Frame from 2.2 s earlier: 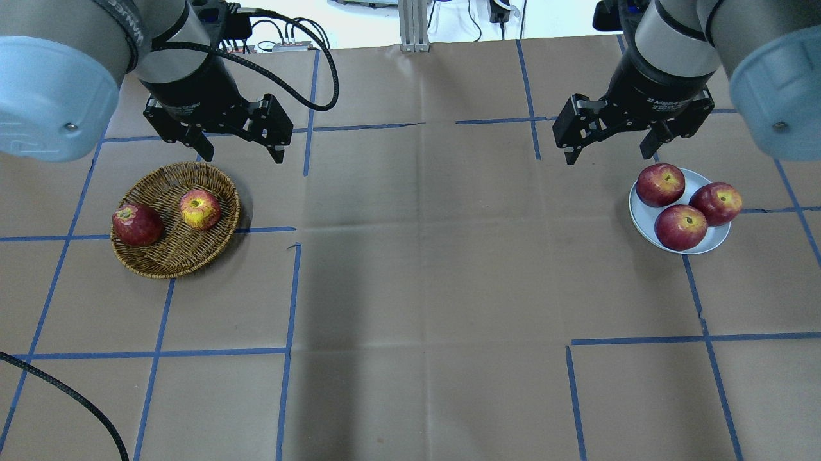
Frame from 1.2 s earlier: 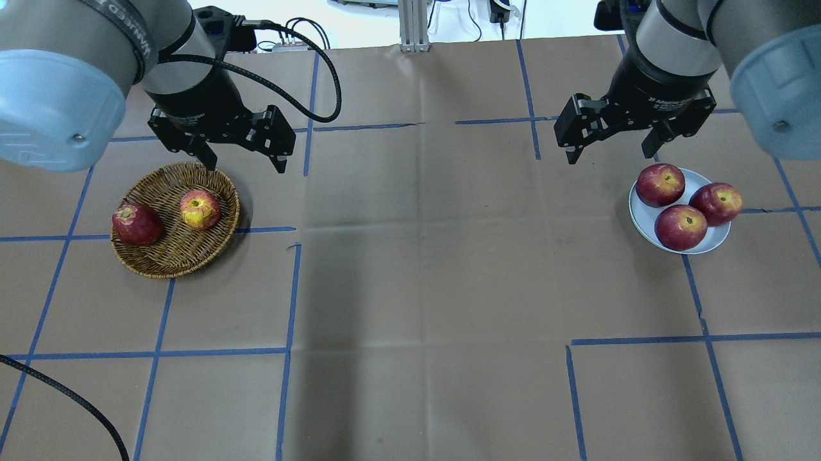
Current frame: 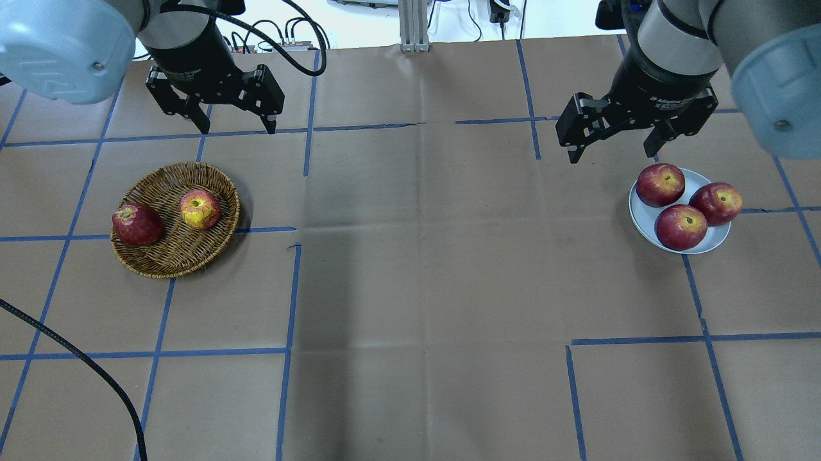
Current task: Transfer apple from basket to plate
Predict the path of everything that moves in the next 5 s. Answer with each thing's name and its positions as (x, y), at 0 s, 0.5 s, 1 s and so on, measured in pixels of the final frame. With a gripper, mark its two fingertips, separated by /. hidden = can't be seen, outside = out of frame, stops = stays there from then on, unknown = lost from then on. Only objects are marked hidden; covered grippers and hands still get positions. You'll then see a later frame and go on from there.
red-yellow apple: (199, 209) (199, 209) (199, 209) (199, 209) (199, 209) (199, 209) (199, 209) (199, 208) (200, 207) (208, 198) (261, 186)
robot's left gripper: (211, 130)/(271, 129) (209, 140)/(261, 143) (175, 164)/(220, 172) (158, 171)/(198, 186) (164, 185)/(203, 199) (174, 197)/(211, 210) (182, 208)/(217, 220) (184, 209)/(219, 221) (189, 211)/(216, 221) (197, 200)/(218, 208) (247, 182)/(271, 189)

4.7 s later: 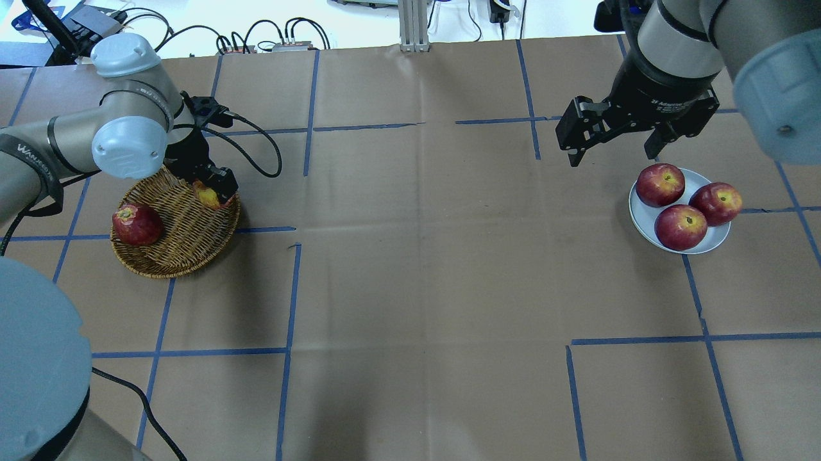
red-yellow apple: (213, 192) (287, 182) (371, 195) (423, 210) (433, 214) (432, 215) stops
robot's left gripper: (207, 192)/(228, 200) (275, 182)/(300, 188) (362, 198)/(389, 199) (412, 215)/(438, 215) (418, 219)/(444, 219) (418, 217)/(443, 217) (415, 224)/(440, 224) (413, 226)/(440, 226) (403, 216)/(448, 216) (357, 177)/(410, 177) (224, 156)/(287, 161)
robot's right gripper: (575, 159)/(645, 153) (575, 159)/(645, 153) (575, 159)/(645, 153) (575, 159)/(645, 153) (576, 158)/(646, 151) (576, 157)/(646, 151) (576, 157)/(646, 151) (576, 157)/(646, 151) (576, 157)/(646, 151) (576, 156)/(646, 149) (576, 135)/(647, 128)

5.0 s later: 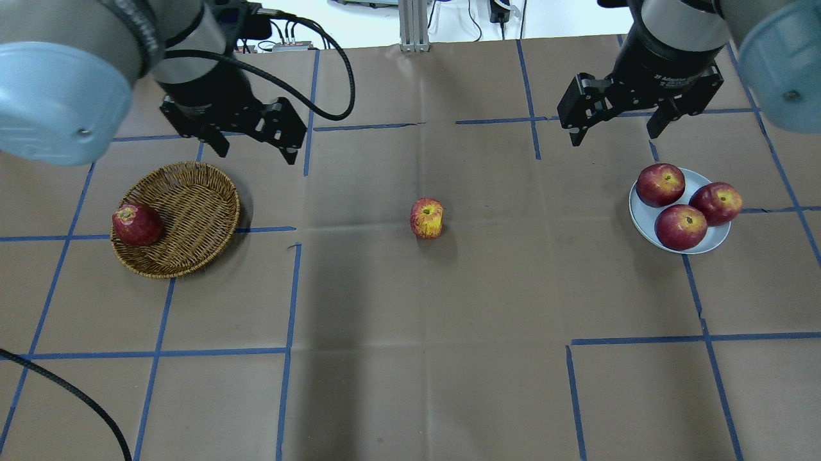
red-yellow apple: (427, 219) (427, 219) (427, 219) (427, 219) (427, 219) (427, 219) (427, 219) (438, 198) (450, 174) (463, 150) (611, 125)
robot's left gripper: (232, 154)/(294, 160) (191, 176)/(254, 178) (185, 168)/(250, 169) (182, 173)/(248, 174) (168, 180)/(238, 178) stops
robot's right gripper: (576, 137)/(647, 131) (527, 109)/(594, 105) (432, 122)/(491, 121) (400, 147)/(452, 146) (406, 173)/(453, 172) (409, 198)/(454, 197) (413, 217)/(456, 216) (417, 217)/(448, 216) (416, 201)/(440, 201) (441, 152)/(469, 151) (600, 117)/(632, 114)

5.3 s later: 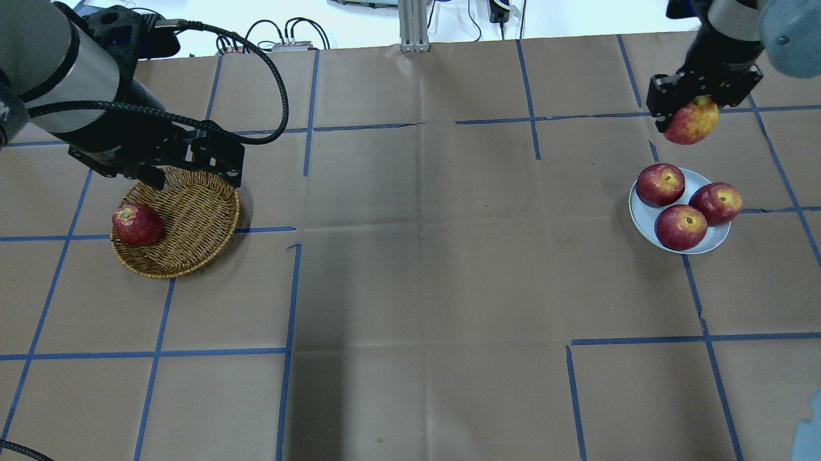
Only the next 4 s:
red-yellow apple: (691, 120) (725, 156) (714, 173) (707, 184) stops
robot's right gripper: (662, 127)/(694, 123) (695, 160)/(722, 156) (681, 182)/(706, 179) (680, 184)/(713, 180) (686, 169)/(736, 162) (681, 128)/(737, 118) (634, 112)/(698, 105) (586, 152)/(654, 147) (572, 164)/(641, 159)

